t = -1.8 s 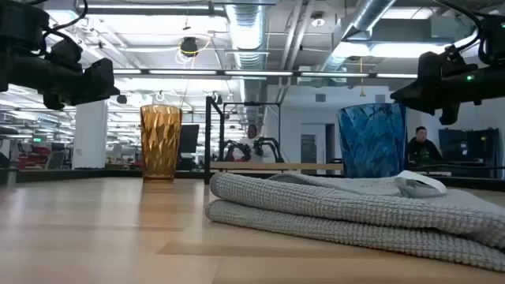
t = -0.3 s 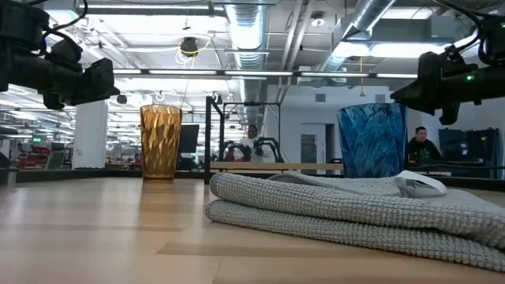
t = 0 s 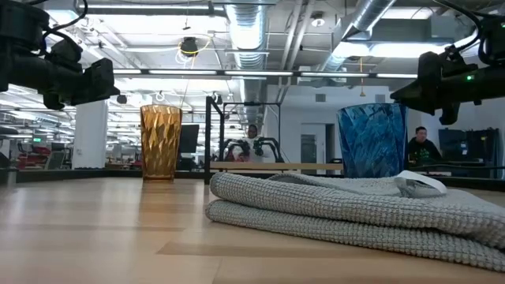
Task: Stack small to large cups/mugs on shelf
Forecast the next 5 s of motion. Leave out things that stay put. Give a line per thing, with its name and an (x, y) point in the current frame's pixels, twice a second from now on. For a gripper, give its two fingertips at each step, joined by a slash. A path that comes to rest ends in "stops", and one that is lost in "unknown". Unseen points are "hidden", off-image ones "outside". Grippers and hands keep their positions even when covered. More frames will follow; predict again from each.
amber faceted cup: (161, 142) (161, 142) (161, 142) (161, 142) (161, 142) (161, 142) (161, 142) (161, 142) (161, 142) (157, 142) (172, 105)
robot's left gripper: (111, 97)/(119, 94) (111, 97)/(119, 94) (111, 97)/(119, 94) (111, 97)/(119, 94) (111, 97)/(119, 94) (127, 80)/(132, 76) (142, 75)/(147, 71) (155, 97)/(160, 95) (152, 120)/(156, 119) (149, 132)/(149, 132) (164, 99)/(164, 99)

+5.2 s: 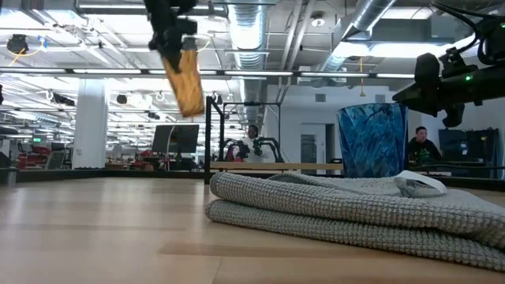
amber faceted cup: (184, 81) (215, 80) (246, 79) (248, 117) (247, 123) (247, 125) stops
robot's left gripper: (178, 72)/(178, 72) (208, 55)/(208, 55) (238, 74)/(238, 74) (238, 109)/(238, 109) (237, 115)/(237, 115) (237, 117)/(238, 116) (237, 117)/(240, 115) (235, 115)/(239, 115) (244, 106)/(249, 104) (243, 82)/(248, 79) outside

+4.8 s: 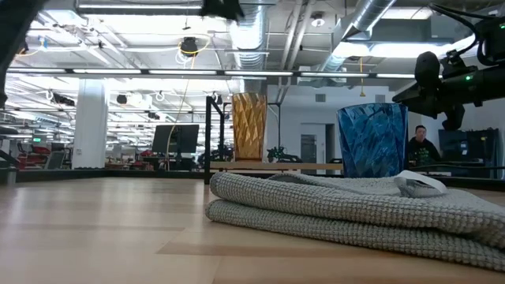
robot's left gripper: (240, 23)/(245, 19) outside outside (159, 29)/(160, 12) (133, 5)/outside outside outside outside outside outside outside

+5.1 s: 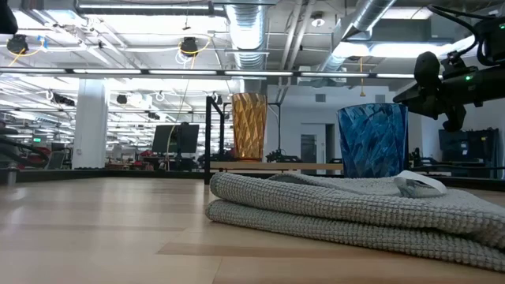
dark gray cup: hidden hidden hidden hidden hidden hidden (62, 92) (171, 53) (264, 43) (293, 75) (294, 110)
robot's left gripper: outside outside outside outside outside outside (30, 81)/(30, 81) (183, 36)/(183, 36) (256, 24)/(256, 24) (277, 63)/(277, 63) (281, 96)/(281, 96)

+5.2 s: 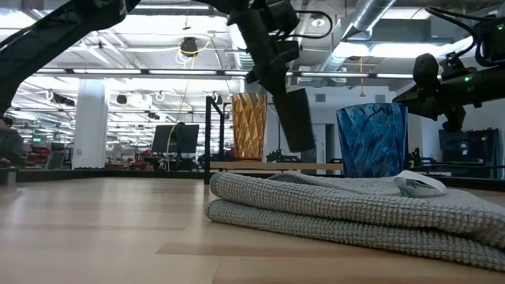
amber faceted cup: (249, 127) (249, 127) (241, 126) (237, 126) stops
dark gray cup: (295, 121) (292, 122) (294, 130) (296, 132) stops
robot's left gripper: (282, 103)/(282, 103) (280, 105)/(280, 105) (282, 109)/(282, 109) (285, 114)/(285, 114) (285, 114)/(285, 114) (284, 115)/(284, 115) stops

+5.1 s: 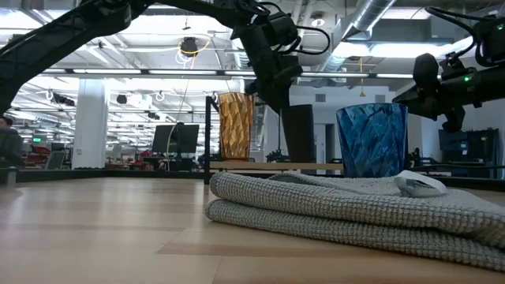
robot's left gripper: (280, 116)/(286, 115) (284, 110)/(289, 109) (283, 108)/(289, 107) (280, 70)/(286, 68) outside outside outside outside (159, 25)/(161, 20) (158, 28)/(161, 22) (158, 31)/(161, 26)
robot's right gripper: (392, 104)/(397, 110) (392, 104)/(397, 110) (392, 104)/(397, 110) (391, 102)/(396, 109) (393, 62)/(396, 68) (385, 55)/(388, 62) (371, 45)/(373, 52) (351, 49)/(354, 56) (325, 66)/(328, 72) (318, 91)/(323, 96) (325, 103)/(330, 107)

